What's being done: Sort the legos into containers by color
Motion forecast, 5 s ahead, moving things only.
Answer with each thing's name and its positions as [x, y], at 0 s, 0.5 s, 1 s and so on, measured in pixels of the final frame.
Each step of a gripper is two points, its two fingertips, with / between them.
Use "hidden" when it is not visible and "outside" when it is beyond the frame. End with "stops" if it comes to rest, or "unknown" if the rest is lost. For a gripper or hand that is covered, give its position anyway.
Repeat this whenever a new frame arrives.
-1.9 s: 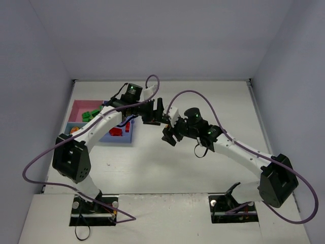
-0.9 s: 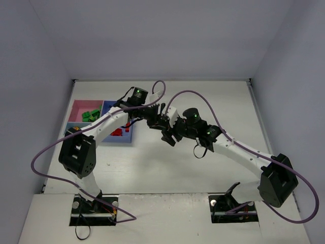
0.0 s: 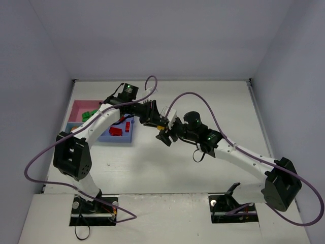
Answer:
small yellow lego brick: [160, 127] [158, 127] [158, 126] [157, 126] hidden [157, 126] [158, 126] [158, 127] [159, 127] [153, 124] [117, 115]
robot's left gripper: [161, 126]/[164, 125] [159, 127]/[162, 125] [158, 125]/[162, 124] [159, 125]/[162, 124] [160, 126]/[164, 125] [160, 126]/[164, 125] [160, 126]/[163, 125] [160, 126]/[164, 125] [161, 126]/[164, 125] [157, 126]/[161, 124] [112, 113]/[117, 112]
robot's right gripper: [158, 135]/[163, 124] [156, 136]/[161, 125] [159, 140]/[169, 125] [158, 139]/[168, 123] [156, 136]/[164, 124] [156, 137]/[164, 123] [157, 138]/[165, 126] [158, 138]/[166, 125] [159, 137]/[165, 127] [162, 142]/[169, 131] [167, 146]/[174, 136]

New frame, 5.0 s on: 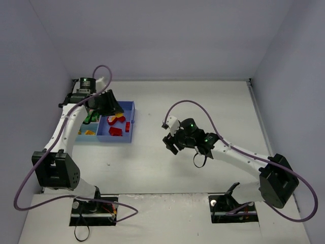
small yellow lego brick: [119, 114] [86, 124] [86, 126] [94, 131] hidden hidden hidden hidden hidden hidden hidden
robot's left gripper: [117, 113]/[121, 112] [83, 126]/[87, 122] [81, 128]/[86, 122] [86, 123]/[92, 116] [150, 120]/[157, 117] [163, 124]/[169, 123] [161, 126]/[168, 126] [159, 128]/[166, 128] [160, 131]/[168, 131] [161, 131]/[169, 131] [165, 131]/[169, 131]
robot's right gripper: [167, 146]/[174, 136] [166, 143]/[173, 134] [166, 143]/[173, 133] [165, 141]/[172, 131] [161, 139]/[167, 128] [160, 141]/[165, 130] [160, 142]/[165, 131] [160, 143]/[166, 131] [161, 139]/[167, 128] stops

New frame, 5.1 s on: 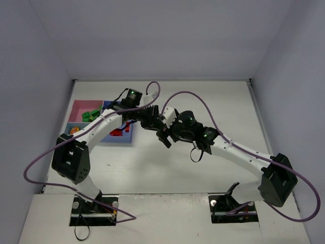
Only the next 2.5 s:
long yellow lego brick: hidden [117, 120] [86, 123] [87, 130] [84, 131] [84, 131]
robot's left gripper: [161, 130]/[165, 129] [107, 116]/[110, 113] [82, 123]/[84, 118] [82, 130]/[86, 120] [78, 125]/[84, 114] [79, 125]/[93, 118]
robot's right gripper: [159, 138]/[169, 124] [163, 131]/[178, 119] [171, 127]/[187, 117] [173, 127]/[189, 117] [175, 126]/[192, 117] [185, 117]/[204, 113]

